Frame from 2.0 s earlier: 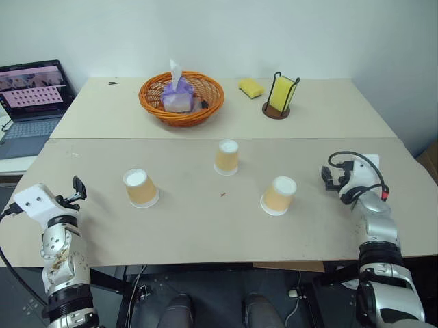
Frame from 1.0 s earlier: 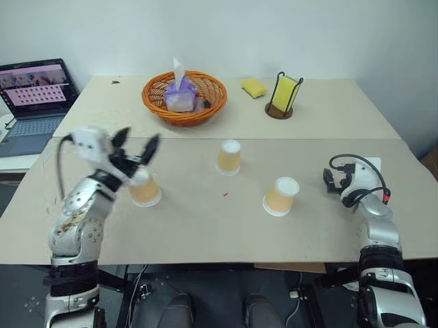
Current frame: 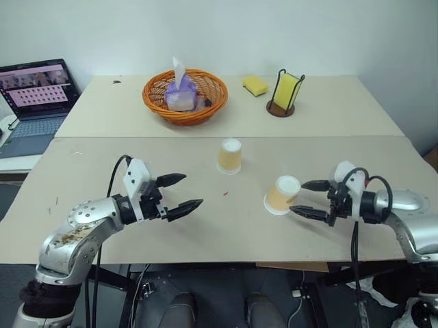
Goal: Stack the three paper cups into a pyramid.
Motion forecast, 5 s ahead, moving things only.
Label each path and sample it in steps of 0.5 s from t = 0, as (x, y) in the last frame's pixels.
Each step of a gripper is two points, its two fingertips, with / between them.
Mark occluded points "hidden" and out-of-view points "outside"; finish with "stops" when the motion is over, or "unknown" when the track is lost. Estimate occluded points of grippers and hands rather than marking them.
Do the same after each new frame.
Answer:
tan paper cup: (279, 195) (277, 194) (276, 192) (251, 169) (204, 181) (195, 190) stops
left gripper: (203, 200)/(186, 176) (202, 201)/(185, 177) (202, 203)/(184, 178) (199, 205)/(180, 181) (191, 206)/(169, 183) (187, 205)/(164, 184) (187, 204)/(163, 183) (185, 202)/(162, 181) (183, 202)/(160, 181) stops
right gripper: (289, 208)/(300, 186) (282, 201)/(294, 180) (276, 195)/(288, 174) (250, 171)/(261, 146) (200, 183)/(205, 158) (190, 190)/(192, 166) (207, 162)/(211, 134) (245, 176)/(263, 158) (226, 159)/(245, 143) (211, 152)/(229, 137) (208, 147)/(225, 134)

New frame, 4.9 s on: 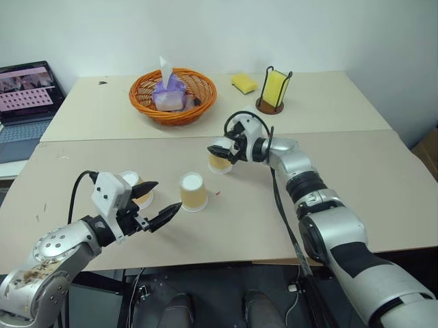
tan paper cup: (141, 188) (141, 188) (141, 188) (141, 188) (141, 188) (141, 188) (141, 187) (141, 184) (142, 182) (148, 182) (151, 183)
tan paper cup: (221, 156) (221, 154) (229, 158) (233, 184) (224, 191) stops
left gripper: (182, 203)/(158, 182) (181, 202)/(157, 182) (182, 200)/(158, 180) (182, 199)/(158, 178) (180, 198)/(155, 177) (179, 198)/(155, 177) (175, 194)/(150, 175) (165, 184)/(137, 172) (154, 174)/(124, 169) (162, 178)/(132, 171) (160, 181)/(129, 175)
right gripper: (207, 148)/(225, 135) (209, 143)/(224, 133) (227, 150)/(230, 130) (227, 182)/(227, 161) (216, 189)/(217, 170) (212, 190)/(216, 168) (219, 187)/(224, 164) (237, 180)/(247, 157) (255, 172)/(269, 151) (256, 170)/(272, 150) (256, 169)/(272, 150)

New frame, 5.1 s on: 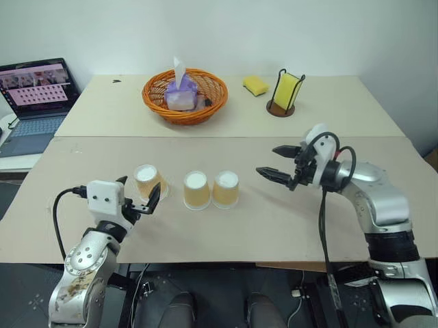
tan paper cup: (151, 183) (152, 183) (155, 182) (156, 182) (156, 180) (171, 123) (217, 147) (209, 159) (208, 163) stops
left gripper: (159, 182)/(127, 176) (165, 183)/(135, 176) (170, 173)/(141, 165) (172, 171)/(144, 163) (166, 165)/(145, 160) (182, 109)/(163, 97) (229, 133)/(223, 117) (223, 152)/(221, 133) (222, 158)/(219, 137) (221, 158)/(218, 138) (220, 162)/(218, 139)
right gripper: (256, 169)/(272, 150) (256, 167)/(273, 148) (258, 165)/(275, 147) (258, 165)/(276, 147) (259, 165)/(276, 147) (258, 167)/(277, 150) (261, 172)/(282, 156) (262, 172)/(283, 156) (262, 172)/(283, 156) (263, 170)/(284, 154) (264, 168)/(286, 153)

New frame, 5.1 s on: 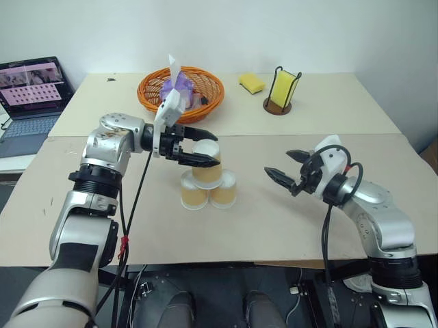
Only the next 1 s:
left gripper: (220, 163)/(218, 139) (166, 146)/(152, 137) (99, 131)/(69, 140)
right gripper: (264, 168)/(286, 152) (274, 167)/(298, 155) (287, 163)/(313, 157)

